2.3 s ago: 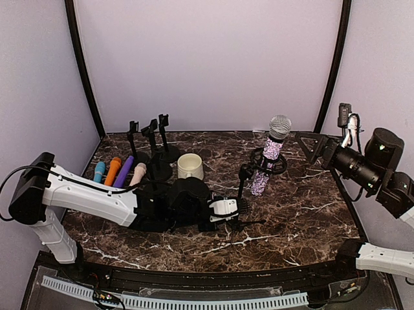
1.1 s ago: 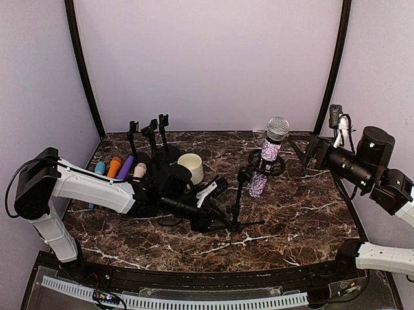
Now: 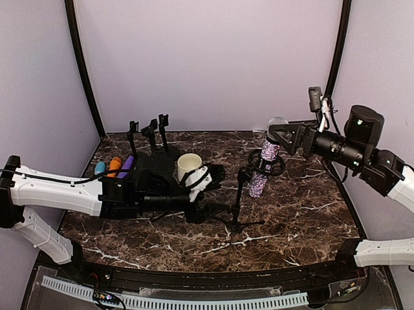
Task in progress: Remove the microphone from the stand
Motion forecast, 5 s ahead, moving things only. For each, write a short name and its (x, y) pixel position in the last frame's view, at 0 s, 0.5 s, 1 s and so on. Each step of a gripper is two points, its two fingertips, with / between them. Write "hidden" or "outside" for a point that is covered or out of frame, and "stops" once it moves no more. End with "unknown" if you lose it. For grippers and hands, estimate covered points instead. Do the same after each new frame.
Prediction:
glittery microphone with silver head: (268, 156) (268, 156) (268, 156) (268, 157) (268, 157) (267, 157) (267, 157) (266, 162) (262, 175) (258, 185) (255, 192)
black tripod microphone stand: (246, 194) (246, 194) (246, 194) (245, 194) (245, 194) (245, 194) (245, 194) (244, 196) (242, 204) (241, 206) (240, 207)
robot's left gripper: (220, 186)/(228, 207) (225, 201)/(230, 221) (228, 202)/(231, 215) (229, 205)/(231, 212) (229, 207)/(232, 214) (229, 211)/(231, 216) (218, 196)/(225, 209) (223, 141)/(235, 152) (233, 159)/(245, 171) (228, 173)/(239, 186) (235, 196)/(248, 216)
robot's right gripper: (270, 129)/(285, 125) (266, 128)/(281, 123) (266, 128)/(281, 123) (265, 128)/(280, 124) (266, 128)/(281, 124) (266, 129)/(281, 124) (268, 129)/(283, 124) (268, 132)/(279, 128) (266, 135)/(276, 131) (261, 141)/(274, 136) (254, 165)/(270, 158)

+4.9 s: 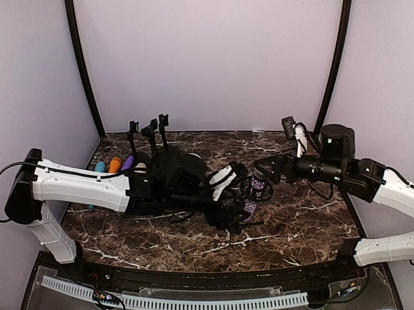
glittery microphone with silver head: (256, 192) (254, 191) (256, 189) (259, 186) (261, 181) (266, 167) (281, 143) (290, 132) (286, 138) (271, 143) (254, 150)
black tripod microphone stand: (240, 207) (240, 207) (240, 207) (242, 205) (244, 204) (242, 206) (237, 202) (232, 188) (228, 176) stops
robot's left gripper: (235, 194)/(248, 214) (234, 193)/(248, 211) (239, 196)/(247, 206) (241, 196)/(248, 204) (242, 192)/(249, 201) (239, 198)/(246, 208) (237, 195)/(244, 204) (226, 171)/(233, 179) (222, 157)/(237, 171) (226, 117)/(242, 136) (249, 153)/(261, 170)
robot's right gripper: (255, 164)/(271, 157) (249, 169)/(266, 162) (251, 169)/(262, 165) (256, 167)/(267, 163) (257, 160)/(268, 155) (262, 143)/(273, 139) (288, 105)/(298, 104) (297, 104)/(307, 105) (295, 107)/(306, 108) (279, 114)/(288, 113) (262, 119)/(266, 116)

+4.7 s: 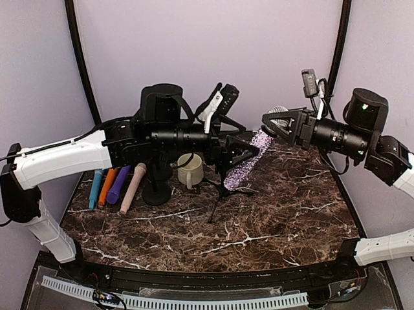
glittery microphone with silver head: (256, 148) (252, 151) (250, 153) (174, 115) (112, 176) (120, 183) (124, 186) (124, 190) stops
robot's left gripper: (243, 129)/(257, 150) (251, 157)/(260, 170) (255, 162)/(260, 171) (168, 115)/(177, 119) (112, 185)/(121, 185) (119, 192)/(128, 193) (123, 190)/(132, 191) (120, 190)/(136, 191) (114, 174)/(132, 174) (84, 157)/(105, 152) (73, 178)/(95, 172)
robot's right gripper: (264, 117)/(270, 115) (260, 122)/(265, 119) (260, 121)/(267, 118) (281, 108)/(301, 113) (295, 114)/(316, 123) (293, 121)/(313, 130) (288, 127)/(307, 136) (289, 124)/(309, 134) (289, 125)/(309, 135) (313, 144)/(333, 153) (337, 163)/(357, 173)

